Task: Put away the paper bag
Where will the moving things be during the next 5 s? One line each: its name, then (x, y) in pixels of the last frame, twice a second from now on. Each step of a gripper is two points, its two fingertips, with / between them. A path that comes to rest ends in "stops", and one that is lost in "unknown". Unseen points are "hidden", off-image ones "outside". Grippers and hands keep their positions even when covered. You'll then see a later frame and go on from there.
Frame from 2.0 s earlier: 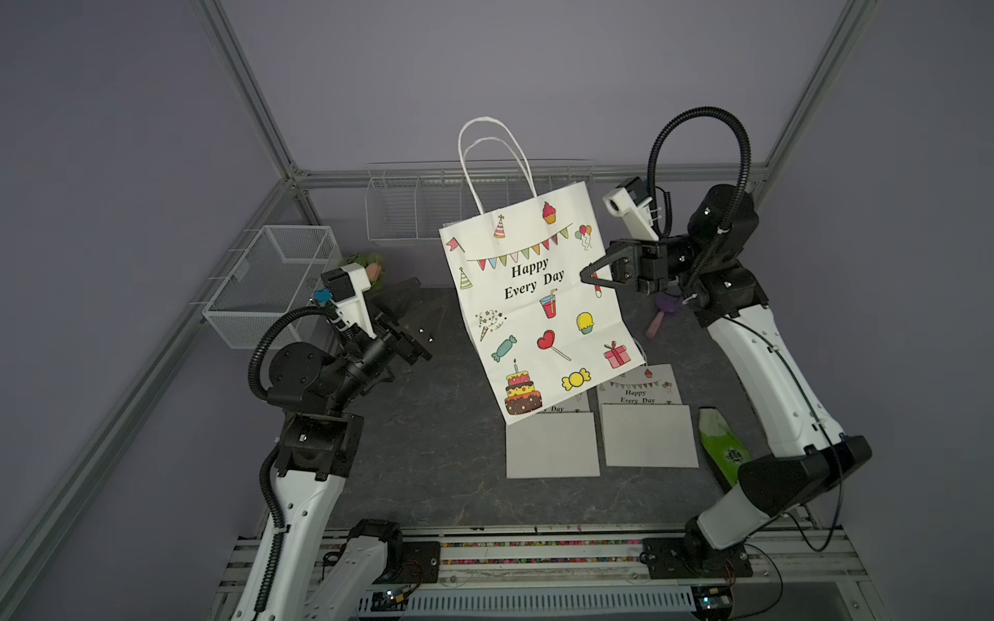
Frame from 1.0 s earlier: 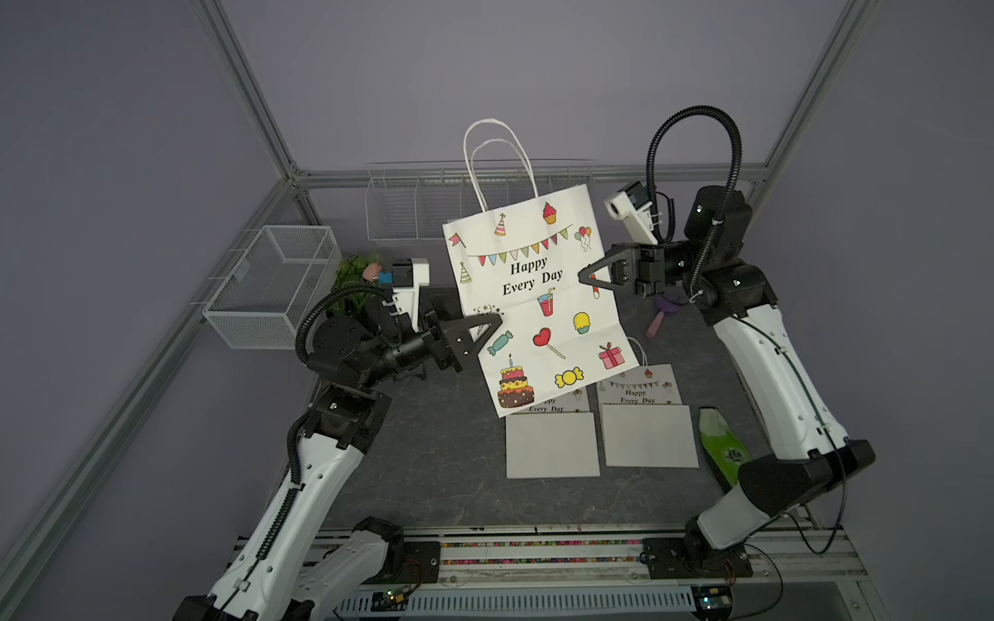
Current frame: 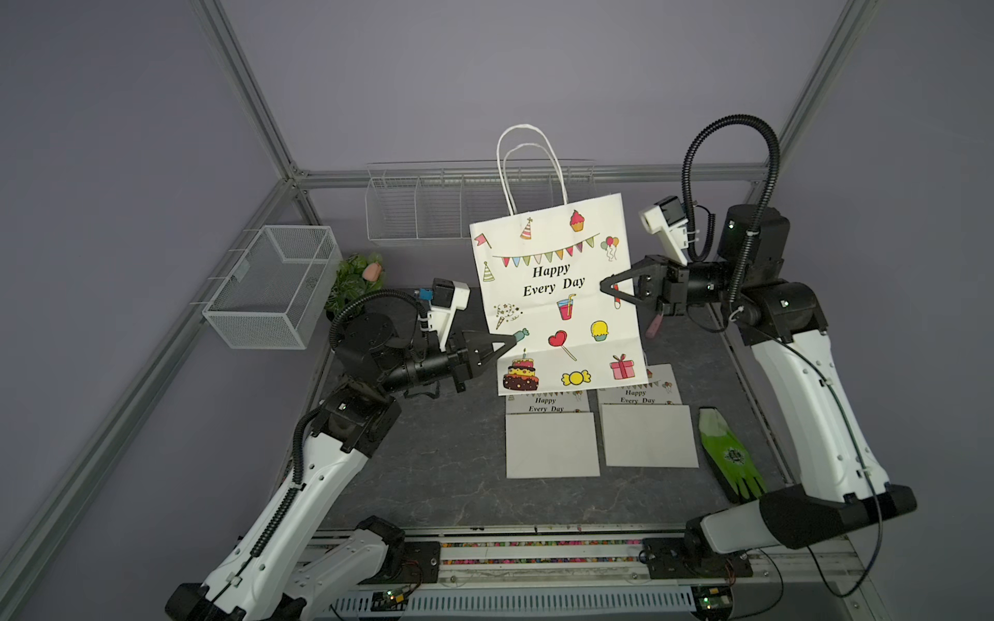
white printed paper gift bag: (559, 295) (555, 307) (558, 304) (560, 304) (562, 304) (565, 299) (569, 294) (574, 286) (576, 277) stops
robot's left gripper: (513, 339)/(513, 339) (515, 322)/(523, 335) (516, 321)/(522, 333) (521, 330)/(522, 331) (517, 323)/(517, 323) (523, 326)/(523, 326) (521, 323)/(523, 338) (483, 327)/(498, 358) (516, 349)/(529, 378) (511, 324)/(527, 358) (491, 327)/(514, 364)
robot's right gripper: (601, 287)/(601, 286) (593, 299)/(593, 299) (599, 295)/(599, 295) (599, 291)/(599, 290) (595, 325)/(593, 313) (593, 335)/(591, 329) (591, 336)/(591, 336) (607, 323)/(607, 323) (604, 317)/(604, 316) (599, 322)/(598, 322) (597, 324)/(597, 324)

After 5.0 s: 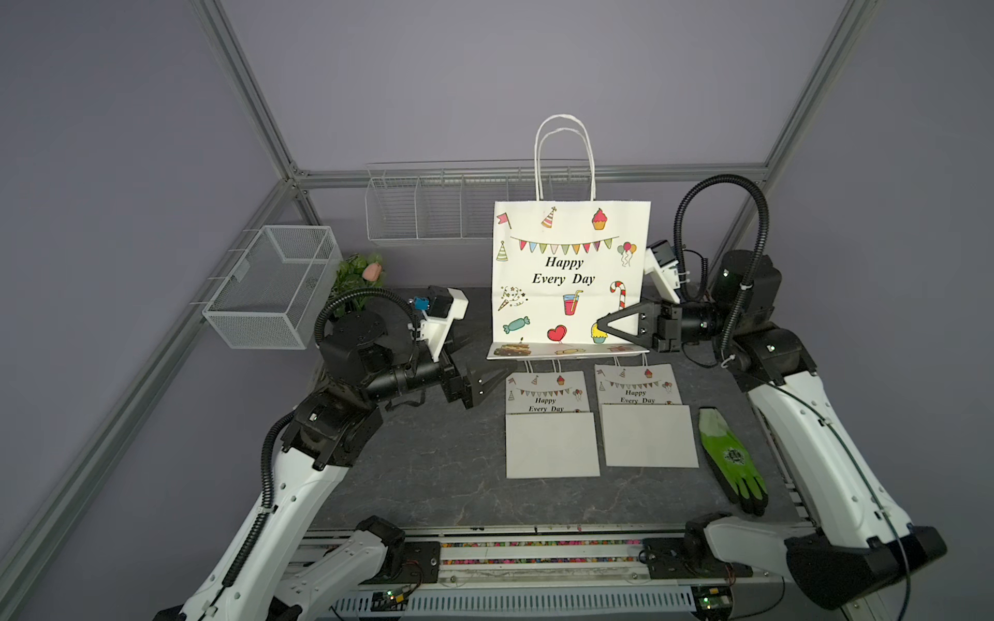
white printed paper gift bag: (570, 276) (564, 280) (559, 282) (554, 283) (551, 281) (555, 286) (557, 301) (555, 313) (549, 321) (533, 342) (487, 381)
robot's left gripper: (491, 327)/(515, 363) (512, 319)/(527, 349) (519, 333)/(523, 344) (522, 335)/(522, 336) (514, 324)/(514, 324) (519, 332)/(519, 332) (518, 334)/(521, 343) (522, 336)/(524, 342) (524, 345)/(525, 346) (510, 361)/(510, 361) (480, 392)/(480, 392)
robot's right gripper: (597, 324)/(597, 324) (593, 327)/(592, 327) (594, 329)/(594, 328) (610, 341)/(598, 320) (613, 340)/(604, 313) (588, 331)/(586, 316) (583, 326)/(583, 325) (578, 336)/(578, 336) (575, 344)/(578, 334) (585, 354)/(597, 336) (626, 346)/(651, 337)

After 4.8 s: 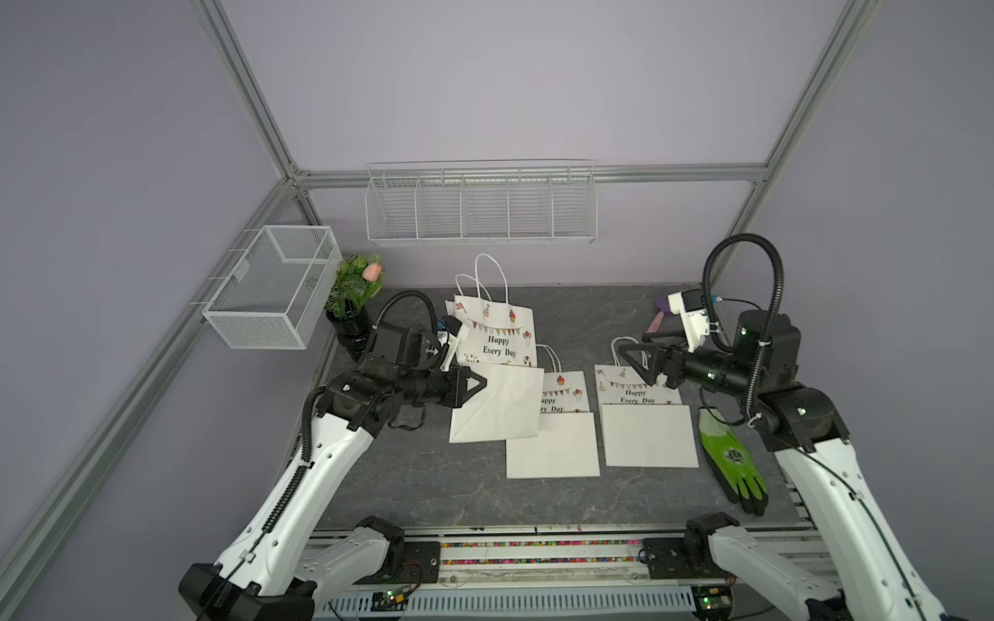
white printed paper gift bag: (497, 369) (467, 405) (466, 407) (461, 413) (459, 418) stops
robot's left gripper: (485, 382)/(485, 382) (462, 410)/(462, 410) (460, 411)/(460, 411) (447, 415)/(449, 414) (414, 428)/(449, 419) (394, 406)/(432, 402) (385, 380)/(425, 378) (369, 380)/(409, 374) (378, 380)/(416, 375) (378, 373)/(417, 367) (378, 369)/(416, 363)
robot's right gripper: (619, 346)/(642, 336) (635, 351)/(662, 341) (638, 354)/(666, 343) (639, 356)/(666, 344) (638, 358)/(664, 345) (632, 353)/(658, 343) (639, 341)/(670, 338) (655, 356)/(692, 356) (666, 353)/(702, 358) (654, 360)/(687, 364) (661, 360)/(697, 364)

